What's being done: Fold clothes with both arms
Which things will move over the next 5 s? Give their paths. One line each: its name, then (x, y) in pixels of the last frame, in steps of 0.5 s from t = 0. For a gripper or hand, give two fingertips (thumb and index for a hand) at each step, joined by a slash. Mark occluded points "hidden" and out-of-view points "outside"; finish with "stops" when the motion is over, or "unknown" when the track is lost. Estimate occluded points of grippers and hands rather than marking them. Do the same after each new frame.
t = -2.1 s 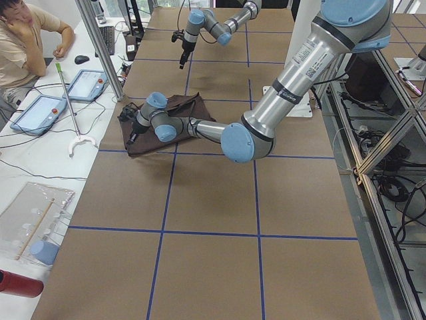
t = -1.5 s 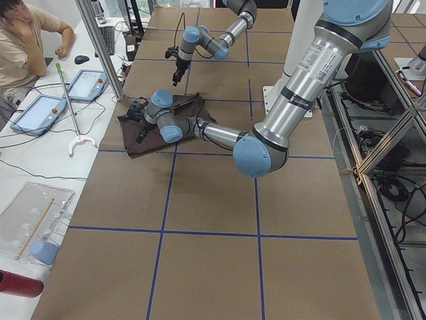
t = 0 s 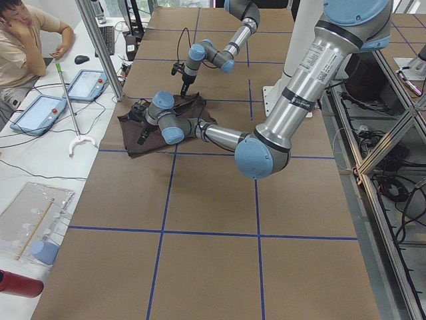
dark brown shirt: (166, 124) (166, 123) (167, 122) (175, 114) (196, 100) (205, 95) stops
robot's right gripper: (182, 98)/(183, 95) (183, 97)/(183, 97) (183, 95)/(183, 95) (198, 83)/(198, 82) (226, 75)/(226, 75) (232, 77)/(232, 77) (233, 81)/(232, 77) (238, 84)/(236, 77) (243, 86)/(240, 80) (241, 84)/(240, 82) (240, 79)/(240, 79)

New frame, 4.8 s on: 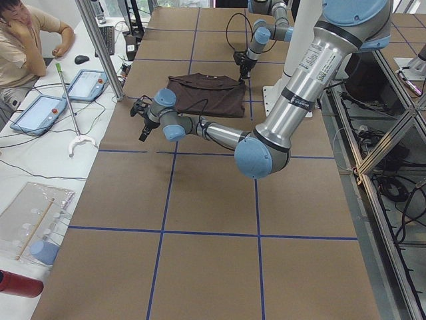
robot's left gripper: (141, 140)/(149, 127) (141, 140)/(149, 127) (141, 140)/(149, 127) (142, 140)/(150, 127) (142, 140)/(150, 127) (143, 140)/(150, 127) (143, 140)/(150, 127) (143, 140)/(150, 127) (143, 140)/(151, 127) (144, 138)/(152, 125) (174, 127)/(178, 112)
robot's right gripper: (240, 82)/(240, 82) (240, 75)/(240, 75) (244, 75)/(244, 75) (244, 78)/(244, 73) (235, 80)/(232, 72) (233, 81)/(232, 78) (233, 81)/(232, 79) (232, 79)/(232, 79) (234, 76)/(234, 76) (235, 75)/(234, 71) (231, 65)/(231, 60)

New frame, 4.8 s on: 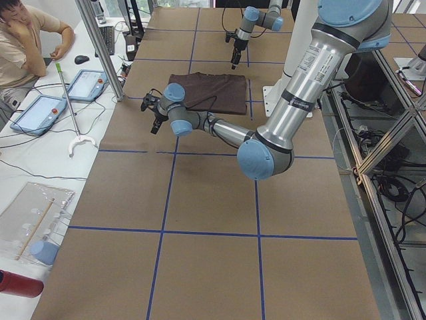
robot's left gripper: (155, 131)/(161, 117) (203, 122)/(204, 107) (228, 116)/(226, 106) (235, 115)/(233, 105) (238, 115)/(236, 106) (238, 115)/(236, 105) (241, 114)/(238, 105) (241, 113)/(240, 105) (240, 109)/(240, 108) stops
robot's right gripper: (232, 69)/(231, 63) (231, 63)/(230, 58) (230, 61)/(230, 57) (230, 61)/(230, 57) (230, 61)/(230, 57) (230, 61)/(230, 57) (230, 61)/(230, 57) (229, 61)/(230, 57) (229, 61)/(230, 57) (230, 66)/(236, 64) (235, 79)/(241, 76)

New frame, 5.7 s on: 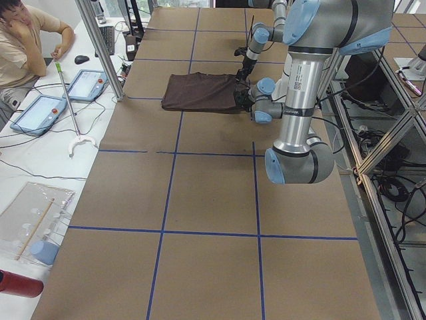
dark brown shirt: (205, 93) (205, 93) (205, 93) (205, 93) (205, 93) (205, 93) (208, 94) (212, 94) (215, 94) (216, 94) (212, 95)
robot's left gripper: (240, 105)/(240, 105) (241, 106)/(240, 105) (241, 106)/(240, 105) (241, 106)/(240, 105) (241, 106)/(241, 105) (241, 106)/(241, 105) (241, 105)/(241, 105) (245, 92)/(245, 92) (252, 80)/(252, 79) (240, 81)/(240, 81) (221, 84)/(221, 83)
robot's right gripper: (237, 84)/(243, 81) (237, 84)/(243, 80) (237, 84)/(243, 80) (237, 84)/(243, 80) (237, 85)/(242, 82) (236, 84)/(238, 83) (236, 83)/(237, 83) (238, 76)/(238, 76) (248, 64)/(248, 64) (233, 67)/(234, 67) (215, 68)/(216, 67)

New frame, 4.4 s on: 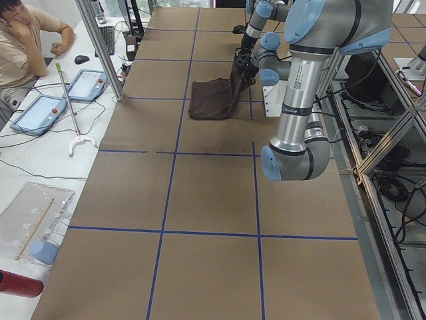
dark brown shirt: (216, 94) (213, 94) (211, 97) (209, 100) stops
human hand on the left: (27, 24)/(9, 21) (27, 24)/(9, 21) (27, 24)/(15, 20) (28, 23)/(24, 18) (29, 24)/(26, 18) (29, 24)/(26, 19) (29, 24)/(26, 19) (29, 24)/(27, 19) (30, 24)/(28, 19) (30, 24)/(28, 19) (26, 23)/(25, 18)
robot's left gripper: (245, 81)/(245, 81) (226, 83)/(225, 83) (207, 87)/(207, 86) (193, 96)/(193, 96) (190, 105)/(190, 105) (191, 107)/(191, 106) (190, 109)/(191, 99) stops
robot's right gripper: (239, 66)/(239, 66) (218, 67)/(219, 67) (208, 73)/(209, 72) (203, 79)/(204, 78) (199, 81)/(200, 81) (197, 82)/(199, 82) (197, 84)/(203, 79) (207, 93)/(210, 84) (209, 96)/(210, 86) (201, 94)/(202, 84) (182, 90)/(184, 79)

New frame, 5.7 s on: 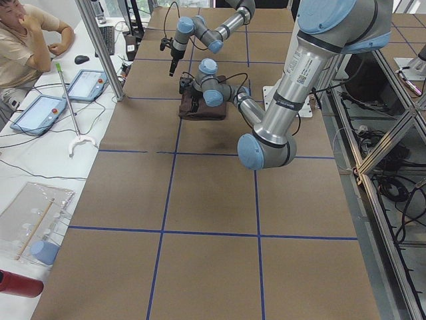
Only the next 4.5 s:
robot's left gripper: (191, 112)/(191, 99) (187, 115)/(186, 103) (183, 123)/(183, 111) (174, 131)/(177, 120) (166, 125)/(172, 114) (175, 134)/(184, 122) (184, 177)/(194, 160) (193, 228)/(200, 205) (205, 240)/(208, 216) (205, 243)/(209, 219)
robot's right gripper: (171, 76)/(174, 68) (173, 73)/(176, 65) (174, 73)/(177, 65) (175, 73)/(178, 65) (179, 62)/(180, 54) (194, 32)/(192, 24) (212, 14)/(209, 7) (228, 8)/(228, 2) (231, 6)/(232, 1) (232, 6)/(232, 1)

